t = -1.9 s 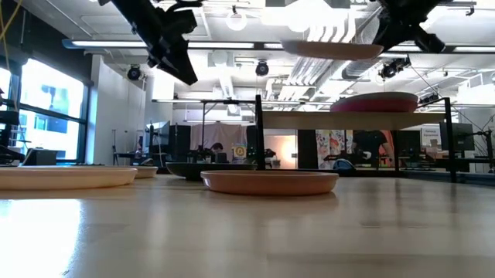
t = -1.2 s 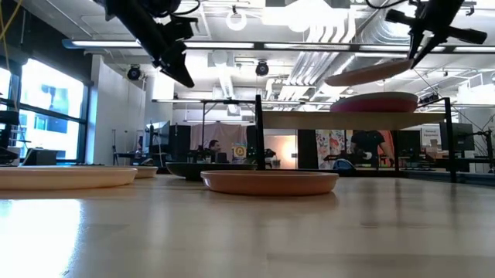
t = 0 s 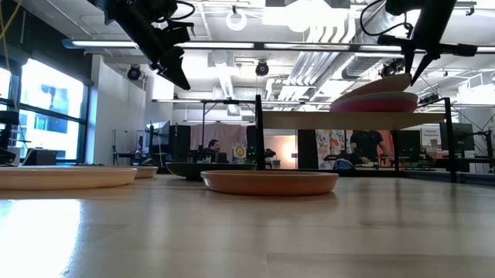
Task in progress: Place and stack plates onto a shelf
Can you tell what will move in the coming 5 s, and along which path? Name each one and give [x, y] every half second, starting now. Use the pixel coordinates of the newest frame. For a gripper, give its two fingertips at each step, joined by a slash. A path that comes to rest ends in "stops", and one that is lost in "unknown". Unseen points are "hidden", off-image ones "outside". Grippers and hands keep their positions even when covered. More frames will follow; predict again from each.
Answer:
dark green plate: [211, 171] [211, 171] [211, 171] [211, 171] [211, 171] [211, 171] [210, 166] [208, 161] [203, 122] [197, 76] [204, 56]
robot's left gripper: [187, 88]/[189, 89] [187, 88]/[189, 89] [186, 90]/[188, 90] [191, 110]/[192, 108] [198, 133]/[195, 133] [198, 160]/[194, 162] [193, 174]/[190, 177] [195, 163]/[195, 163] [185, 113]/[185, 113] [151, 65]/[151, 65] [135, 60]/[135, 60]
robot's right gripper: [405, 85]/[408, 85] [409, 86]/[418, 87] [397, 79]/[406, 82] [369, 57]/[375, 62] [367, 45]/[373, 52] [371, 39]/[376, 47] [373, 37]/[378, 45] [374, 37]/[378, 45] [372, 41]/[377, 49] [361, 46]/[367, 54] [322, 44]/[330, 53]

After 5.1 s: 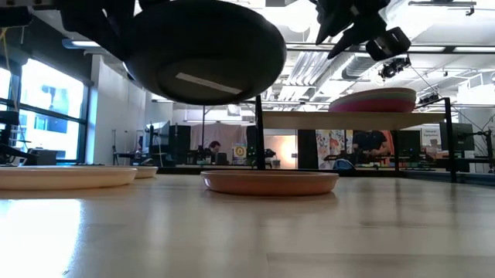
dark green plate: [205, 52] [210, 66] [227, 76] [241, 60] [248, 55] [253, 56] [272, 56] [292, 56] [314, 55] [330, 55] [346, 56]
robot's left gripper: [133, 60]/[132, 60] [136, 76]/[136, 76] [161, 86]/[161, 86] [183, 69]/[183, 69] [188, 67]/[186, 68] [186, 66]/[177, 68] [203, 58]/[197, 59] [219, 38]/[220, 39] [218, 49]/[222, 49] [214, 63]/[218, 65] [205, 66]/[208, 69]
robot's right gripper: [320, 48]/[328, 57] [300, 55]/[309, 65] [298, 63]/[307, 72] [303, 68]/[313, 77] [305, 71]/[305, 71] [304, 71]/[304, 71] [316, 77]/[316, 77] [325, 57]/[325, 57] [346, 58]/[346, 58] [364, 62]/[364, 62] [375, 55]/[375, 55]

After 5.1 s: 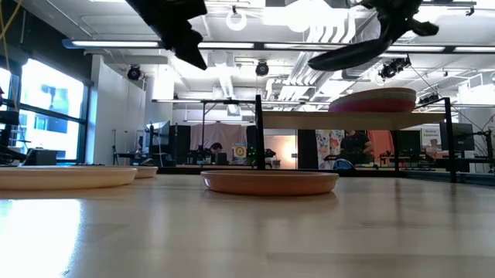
dark green plate: [349, 56] [356, 57] [363, 58] [365, 70] [366, 85] [370, 89] [372, 88] [372, 93] stops
robot's left gripper: [203, 65]/[206, 68] [195, 68]/[198, 71] [192, 73]/[194, 76] [191, 75]/[194, 78] [188, 79]/[190, 82] [188, 79]/[190, 82] [188, 79]/[190, 82] [190, 79]/[192, 82] [189, 80]/[191, 82] [198, 82]/[200, 79] [208, 99]/[212, 92]
robot's right gripper: [379, 51]/[379, 51] [388, 36]/[388, 36] [395, 56]/[395, 56] [402, 72]/[402, 72] [400, 82]/[400, 82] [399, 84]/[404, 86] [395, 81]/[404, 85] [400, 79]/[410, 83] [397, 76]/[407, 81] [386, 56]/[395, 64] [390, 59]/[398, 67]

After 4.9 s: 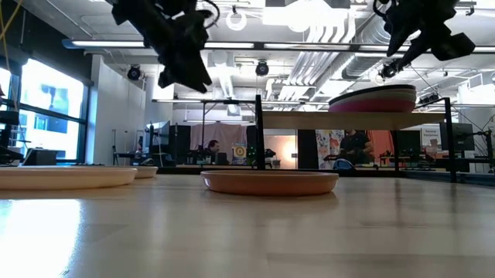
terracotta orange plate: [270, 182] [270, 182] [270, 182] [270, 182] [270, 182] [264, 176] [280, 112] [289, 69] [284, 66] [279, 63] [273, 66]
robot's left gripper: [206, 93]/[210, 86] [222, 126]/[229, 119] [220, 163]/[228, 158] [214, 169]/[223, 165] [210, 184]/[219, 181] [215, 182]/[216, 182] [246, 122]/[246, 122] [259, 61]/[259, 61] [252, 60]/[252, 60] [250, 71]/[250, 71] [246, 74]/[246, 74]
robot's right gripper: [389, 58]/[398, 66] [395, 57]/[402, 66] [403, 52]/[409, 62] [404, 52]/[410, 61] [405, 50]/[410, 60] [402, 52]/[408, 62] [402, 52]/[407, 62] [401, 52]/[407, 61] [400, 53]/[405, 62] [354, 42]/[360, 51] [335, 43]/[341, 51]

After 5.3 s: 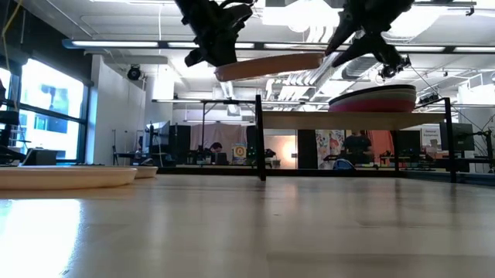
terracotta orange plate: [270, 67] [270, 69] [275, 71] [280, 70] [286, 68] [293, 67] [297, 69] [298, 83] [301, 94] [300, 96] [299, 100]
robot's left gripper: [237, 79]/[237, 79] [237, 80]/[237, 80] [243, 76]/[243, 75] [244, 75]/[246, 73] [247, 71]/[252, 65] [246, 60]/[251, 53] [244, 62]/[249, 55] stops
robot's right gripper: [325, 57]/[331, 65] [313, 63]/[320, 71] [315, 67]/[317, 70] [317, 70]/[317, 70] [320, 72]/[320, 72] [328, 68]/[328, 68] [331, 74]/[331, 74] [324, 88]/[324, 88] [331, 95]/[331, 95] [327, 99]/[327, 99] [325, 101]/[325, 101]

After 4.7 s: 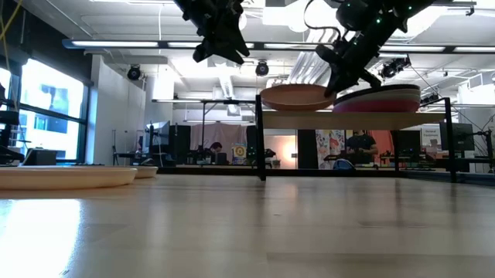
terracotta orange plate: [299, 97] [299, 102] [301, 106] stops
robot's left gripper: [243, 64]/[247, 58] [243, 64]/[247, 58] [243, 64]/[247, 58] [236, 69]/[241, 63] [212, 79]/[216, 73] [191, 83]/[194, 78] [150, 118]/[152, 116] [112, 139]/[116, 139] [123, 141]/[129, 139] [121, 153]/[128, 153] [113, 172]/[120, 174]
robot's right gripper: [325, 95]/[325, 95] [324, 101]/[324, 101] [321, 98]/[325, 100] [319, 69]/[323, 75] [313, 90]/[318, 94] [309, 101]/[314, 105] [308, 83]/[313, 88] [312, 77]/[316, 83] [316, 79]/[320, 85] stops

